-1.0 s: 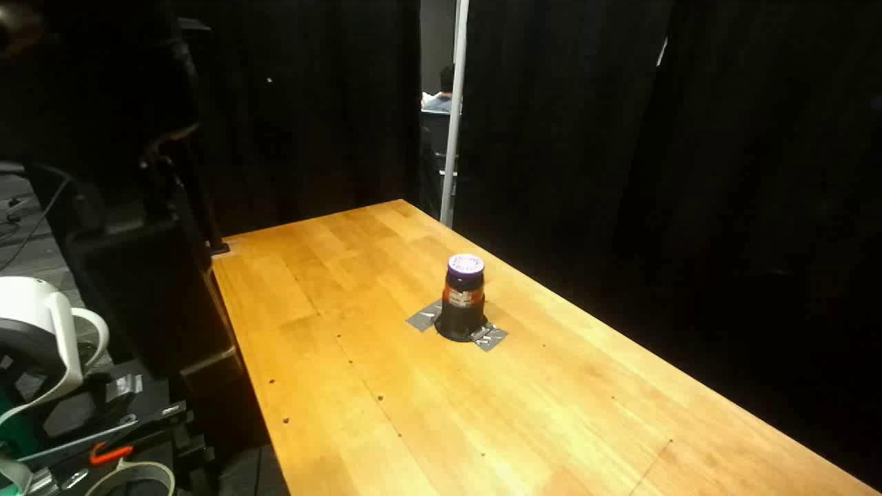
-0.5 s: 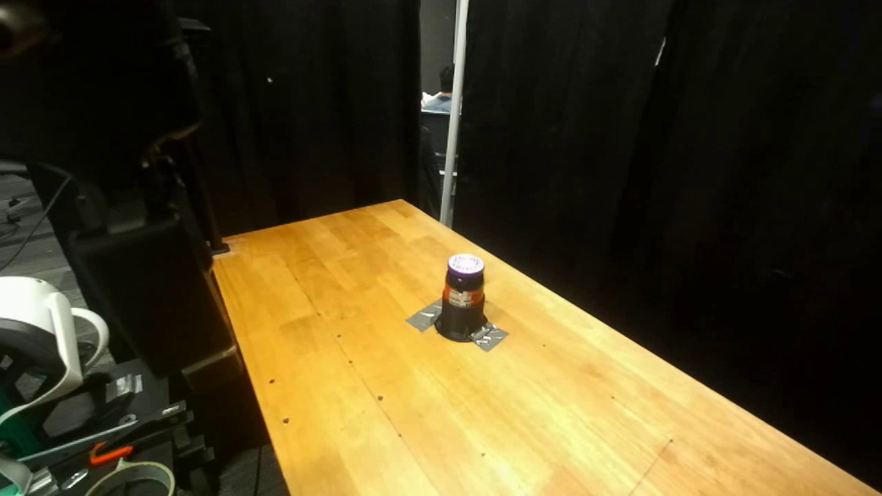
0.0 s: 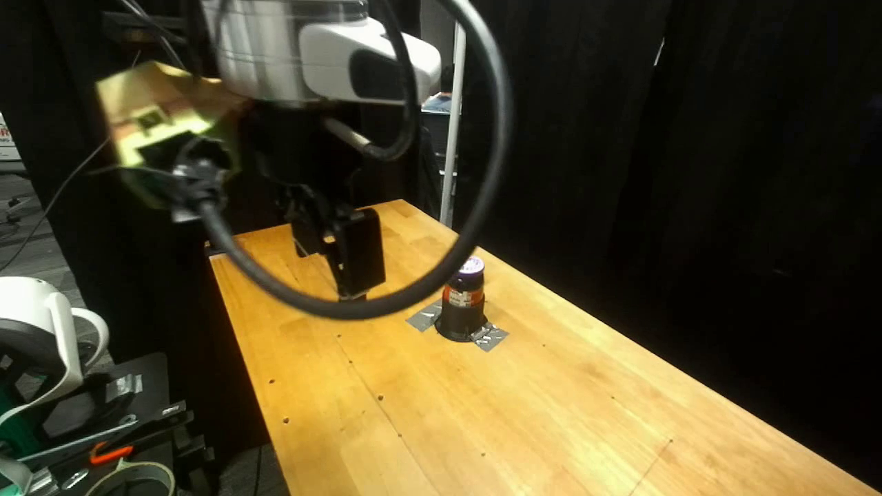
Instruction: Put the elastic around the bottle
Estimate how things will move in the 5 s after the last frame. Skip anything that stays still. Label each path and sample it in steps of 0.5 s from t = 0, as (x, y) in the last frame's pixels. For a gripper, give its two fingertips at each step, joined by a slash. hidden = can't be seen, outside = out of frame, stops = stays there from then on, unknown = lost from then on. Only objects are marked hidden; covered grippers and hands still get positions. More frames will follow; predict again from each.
thin elastic band: (328, 273) (415, 256) (477, 254) (495, 259) (488, 261) (479, 263) (472, 265) (466, 267) (466, 273) (465, 279) (462, 284)
gripper: (354, 310)/(311, 257) (437, 283)/(398, 248) (497, 277)/(458, 250) (513, 281)/(476, 257) (499, 282)/(465, 256) (492, 288)/(460, 264) (485, 285)/(450, 266) (484, 287)/(445, 268) (491, 289)/(449, 269) (484, 300)/(441, 282) (476, 310)/(435, 291)

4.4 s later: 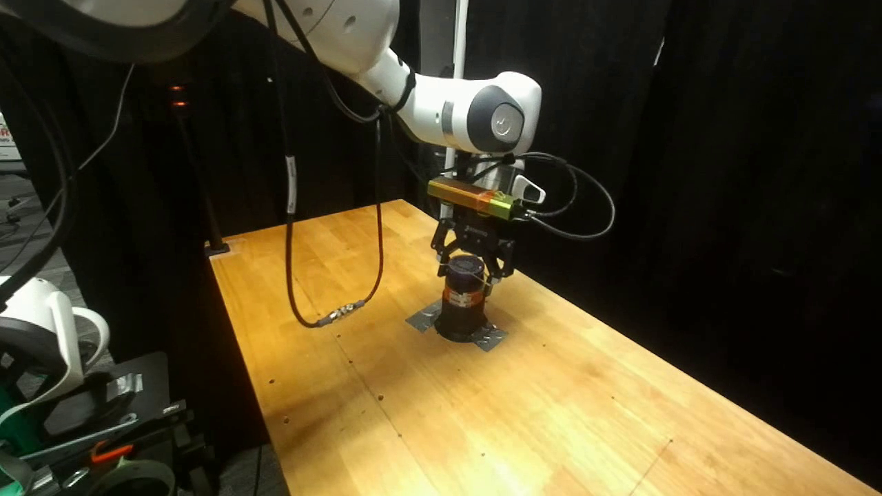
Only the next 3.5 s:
thin elastic band: (466, 278) (463, 283) (460, 287) (451, 292) (442, 291) (438, 286) (449, 285) (459, 284)
gripper: (487, 295)/(444, 277) (477, 309)/(436, 291) (472, 312)/(433, 294) (455, 311)/(438, 303) (413, 317)/(406, 315) (418, 298)/(412, 297) (449, 229)/(442, 229) (462, 270)/(434, 267)

